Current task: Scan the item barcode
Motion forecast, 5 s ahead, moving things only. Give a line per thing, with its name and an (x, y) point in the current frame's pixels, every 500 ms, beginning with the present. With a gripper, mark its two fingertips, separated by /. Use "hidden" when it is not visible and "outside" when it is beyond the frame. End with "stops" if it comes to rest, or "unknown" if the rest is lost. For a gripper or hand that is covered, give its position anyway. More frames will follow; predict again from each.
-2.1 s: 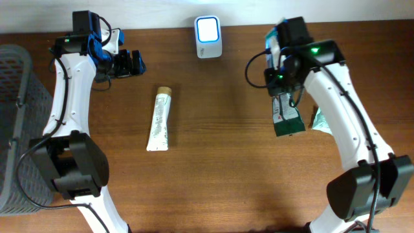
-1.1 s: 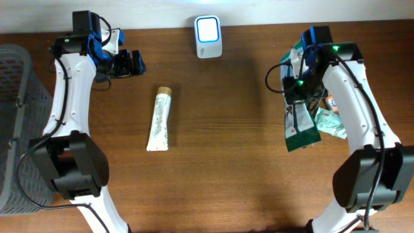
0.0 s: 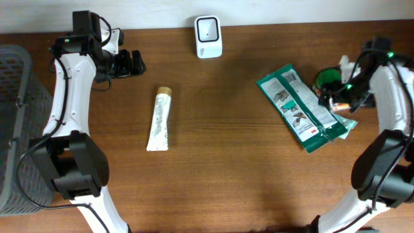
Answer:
white tube with gold cap: (160, 120) (160, 120) (160, 120) (160, 120) (160, 120) (160, 120) (164, 120) (177, 116) (197, 107) (224, 96) (241, 82)
robot's left gripper: (115, 73)/(144, 67) (115, 73)/(144, 67) (115, 73)/(144, 67) (116, 73)/(144, 67) (91, 58)/(123, 52) (82, 61)/(114, 55) stops
robot's right gripper: (319, 104)/(350, 106) (277, 70)/(303, 74) (230, 78)/(251, 79) (211, 86)/(232, 88) (175, 100)/(192, 102) (157, 128)/(172, 128) (159, 128)/(164, 128) (191, 125)/(191, 125) (199, 114)/(199, 114) (225, 103)/(225, 103) (239, 97)/(239, 97)

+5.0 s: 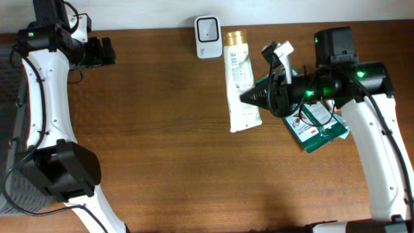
white tube with gold cap: (241, 82) (240, 50) (228, 23) (228, 28) (232, 36) (261, 58) (289, 81) (308, 100) (310, 115) stops
robot's right gripper: (239, 97)/(239, 97) (240, 93)/(240, 93) (231, 41)/(231, 40) (235, 40)/(235, 40) (232, 40)/(232, 40) (227, 46)/(227, 45) (272, 65)/(272, 65) (315, 111)/(315, 110) (300, 108)/(325, 104) (315, 85)/(361, 79) (320, 91)/(368, 84)

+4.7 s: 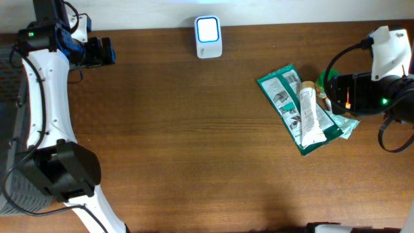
robot's left gripper: (82, 61)/(114, 55) (82, 61)/(114, 55) (82, 61)/(114, 55) (82, 61)/(114, 55) (82, 61)/(114, 55) (82, 61)/(114, 55) (82, 61)/(114, 55) (77, 60)/(111, 55) (70, 43)/(113, 42) (85, 100)/(128, 102) (98, 141)/(136, 142)
robot's right gripper: (319, 88)/(366, 82) (327, 102)/(380, 95) (321, 100)/(372, 94) (301, 116)/(343, 111) (292, 134)/(329, 130) (288, 142)/(322, 138) stops

